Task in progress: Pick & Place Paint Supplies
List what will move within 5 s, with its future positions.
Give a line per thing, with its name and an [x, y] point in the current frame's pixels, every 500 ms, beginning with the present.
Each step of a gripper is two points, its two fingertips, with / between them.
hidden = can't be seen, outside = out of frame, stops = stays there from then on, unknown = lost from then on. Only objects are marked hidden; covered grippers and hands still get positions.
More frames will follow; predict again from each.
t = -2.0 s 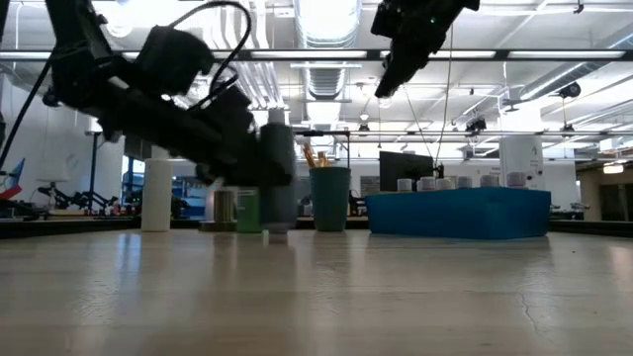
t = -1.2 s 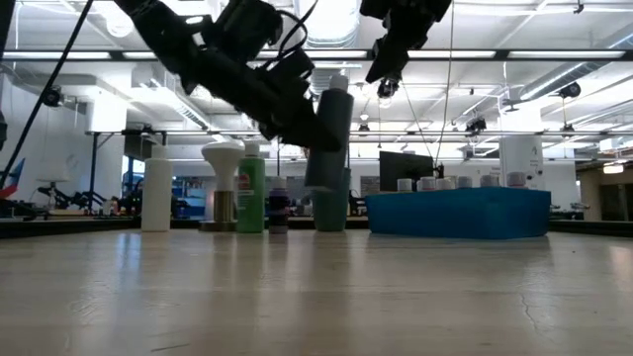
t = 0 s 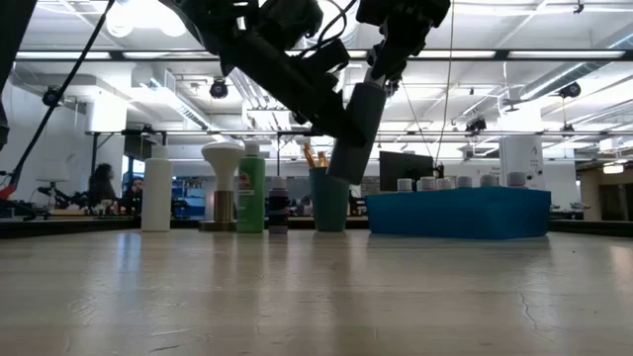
dark gray paint bottle: [359, 129] [360, 126] [361, 126] [366, 130] [380, 129] [394, 129] [398, 146] [398, 152] [399, 165] [394, 173] [392, 178]
robot's left gripper: [356, 139]/[362, 139] [358, 134]/[364, 133] [358, 133]/[364, 133] [357, 132]/[367, 130] [332, 148]/[345, 153] [316, 159]/[333, 163] [310, 149]/[331, 157] [306, 145]/[328, 153] stops
robot's right gripper: [373, 77]/[368, 87] [373, 78]/[368, 86] [373, 79]/[370, 86] [376, 80]/[372, 87] [383, 81]/[380, 86] [396, 90]/[395, 94] [397, 104]/[397, 109] [398, 112]/[398, 115] [396, 125]/[396, 128] [391, 135]/[391, 138] [388, 139]/[387, 142]

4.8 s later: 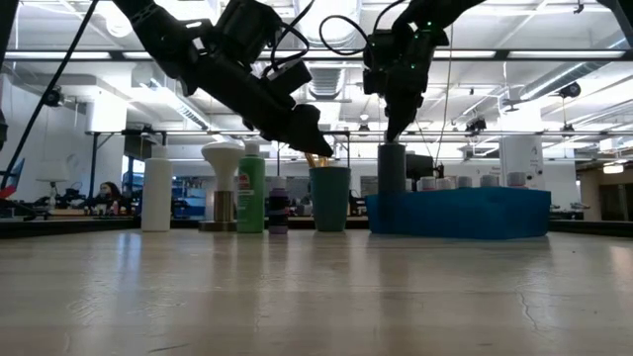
robot's left gripper: [307, 144]/[329, 151] [307, 144]/[329, 152] [307, 144]/[329, 152] [307, 144]/[329, 151] [307, 144]/[329, 152] [307, 144]/[329, 152] [306, 145]/[329, 151] [306, 145]/[329, 152] [303, 150]/[323, 160] [287, 123]/[308, 129] [224, 95]/[248, 102]
robot's right gripper: [388, 139]/[388, 142] [387, 138]/[387, 142] [387, 142]/[387, 146] [387, 145]/[387, 148] [387, 148]/[387, 152] [389, 151]/[388, 155] [388, 151]/[387, 156] [385, 148]/[385, 154] [378, 134]/[379, 143] [381, 99]/[384, 106] [392, 79]/[396, 86]

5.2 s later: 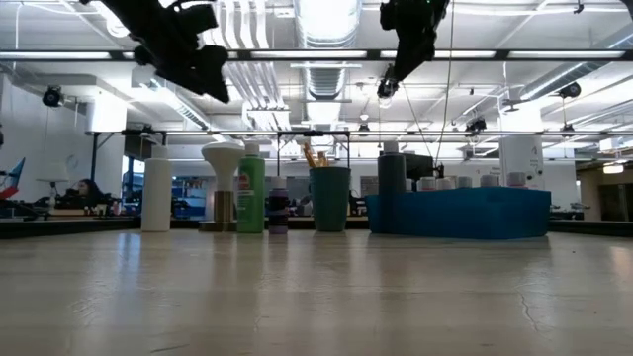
robot's left gripper: [203, 93]/[228, 100] [158, 114]/[188, 117] [127, 150]/[159, 148] [117, 166]/[152, 166] [111, 175]/[148, 176] [123, 178]/[160, 184] [131, 177]/[168, 182] [122, 182]/[159, 189] [122, 176]/[159, 181] [128, 185]/[164, 193] [130, 188]/[166, 195]
robot's right gripper: [395, 74]/[398, 81] [396, 72]/[398, 78] [387, 73]/[389, 78] [375, 80]/[377, 83] [371, 86]/[373, 89] stops

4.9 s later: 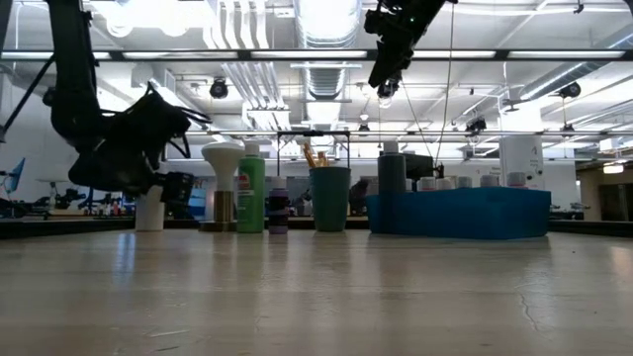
white paint bottle: [150, 190] [147, 191] [169, 190] [190, 187] [211, 179] [294, 133] [349, 125] [361, 101] [371, 90] [374, 96] [374, 95]
robot's left gripper: [129, 187]/[165, 194] [138, 189]/[157, 193] [159, 190]/[176, 194] [180, 191]/[194, 192] [211, 180]/[217, 173] [291, 136]/[295, 127] [347, 125]/[352, 120] [359, 97]/[365, 91] [367, 89]/[371, 80] [371, 95]/[376, 87] [371, 95]/[376, 87]
robot's right gripper: [370, 84]/[372, 87] [370, 84]/[372, 87] [371, 85]/[372, 87] [378, 87]/[378, 89] [379, 77]/[378, 79] [371, 51]/[369, 56] [381, 37]/[373, 53] [380, 35]/[371, 55] [379, 36]/[370, 54] [381, 39]/[375, 54] [385, 50]/[380, 60]

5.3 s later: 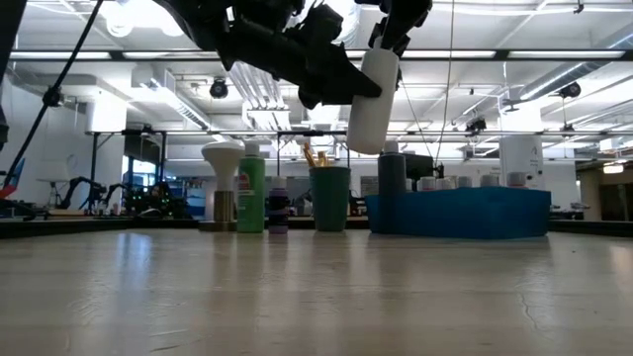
white paint bottle: [374, 96] [373, 99] [374, 101] [375, 102] [380, 107] [402, 115] [425, 122] [437, 134] [431, 144] [426, 156] [423, 166]
robot's left gripper: [371, 95]/[376, 87] [370, 98]/[375, 89] [370, 98]/[375, 89] [370, 99]/[375, 89] [364, 102]/[378, 87] [329, 122]/[348, 116] [306, 139]/[327, 142] [280, 132]/[299, 131] [252, 109]/[270, 103] stops
robot's right gripper: [383, 50]/[378, 64] [381, 55]/[377, 64] [381, 55]/[377, 64] [381, 55]/[377, 64] [383, 57]/[379, 66] [401, 75]/[398, 81] [430, 75]/[430, 80] [438, 95]/[438, 99] [435, 107]/[435, 110] [425, 125]/[426, 128] [420, 133]/[421, 136]

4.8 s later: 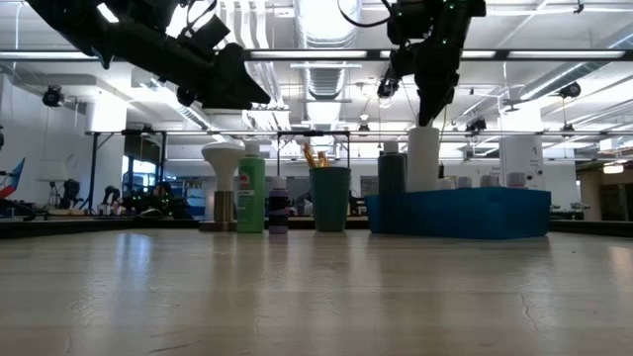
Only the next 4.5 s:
white paint bottle: [423, 163] [422, 170] [421, 178] [420, 182] stops
robot's left gripper: [250, 107]/[268, 100] [250, 107]/[268, 100] [250, 107]/[268, 100] [250, 107]/[268, 100] [250, 107]/[268, 100] [250, 107]/[268, 100] [250, 107]/[268, 100] [250, 107]/[269, 99] [264, 140]/[279, 143] [261, 171]/[286, 174]
robot's right gripper: [421, 125]/[422, 129] [419, 135]/[420, 138] [420, 140]/[421, 144] [416, 147]/[417, 150] [416, 149]/[417, 152] [417, 149]/[418, 152] [417, 147]/[419, 153] [412, 112]/[414, 119] [416, 84]/[418, 89] [419, 82]/[420, 85]

